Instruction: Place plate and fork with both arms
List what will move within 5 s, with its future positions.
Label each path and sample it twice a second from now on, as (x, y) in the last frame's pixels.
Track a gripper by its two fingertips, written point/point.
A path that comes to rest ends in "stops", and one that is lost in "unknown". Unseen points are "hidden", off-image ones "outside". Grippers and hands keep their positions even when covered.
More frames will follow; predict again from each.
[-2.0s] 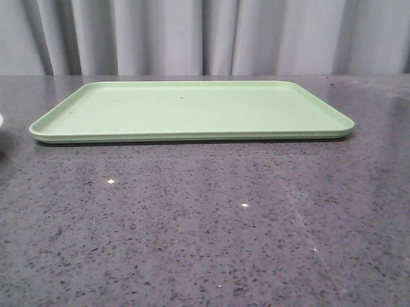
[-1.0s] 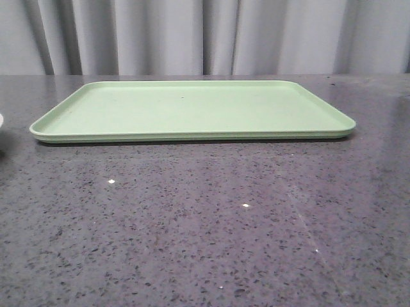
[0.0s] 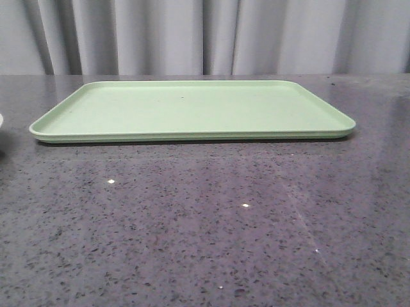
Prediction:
pale pink plate: (1, 120) (1, 120) (1, 120) (1, 120) (1, 120) (1, 120) (1, 118) (0, 124) (13, 46) (108, 52) (183, 90)
yellow fork: hidden hidden hidden hidden hidden hidden hidden hidden (1, 35) (135, 52) (202, 90)
light blue spoon: hidden hidden hidden hidden hidden hidden hidden hidden hidden (102, 51) (172, 90)
robot's left gripper: outside outside outside outside outside outside outside outside outside (40, 47)/(42, 46) (116, 87)/(118, 86)

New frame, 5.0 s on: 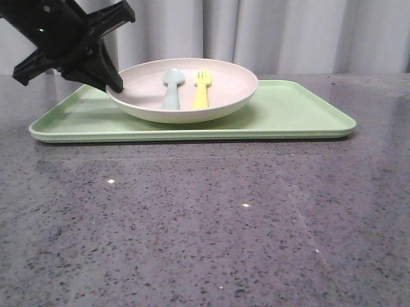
pale pink plate: (183, 90) (182, 99) (183, 102) stops
yellow fork: (202, 90) (200, 99) (201, 101) (201, 101) (201, 101) (201, 101) (201, 101) (201, 101) (219, 84) (238, 66) (258, 56)
light blue spoon: (172, 90) (171, 96) (172, 100) stops
robot's left gripper: (116, 87)/(118, 86) (113, 91)/(122, 86) (99, 74)/(117, 65) (26, 21)/(44, 14) outside outside stops
robot's right gripper: outside outside outside outside outside outside (196, 50)/(239, 54) (188, 101)/(228, 100) (202, 107)/(218, 106) (207, 89)/(214, 89) (270, 55)/(277, 54)

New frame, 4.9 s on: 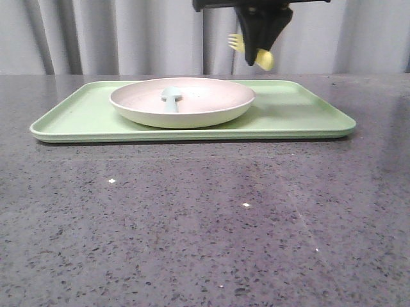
yellow fork: (252, 52) (278, 68) (280, 94) (274, 106) stops
robot's right gripper: (255, 57)/(262, 57) (292, 62)/(299, 61) (282, 83)/(299, 82) (294, 61)/(313, 60) (351, 26)/(374, 28) outside outside outside stops

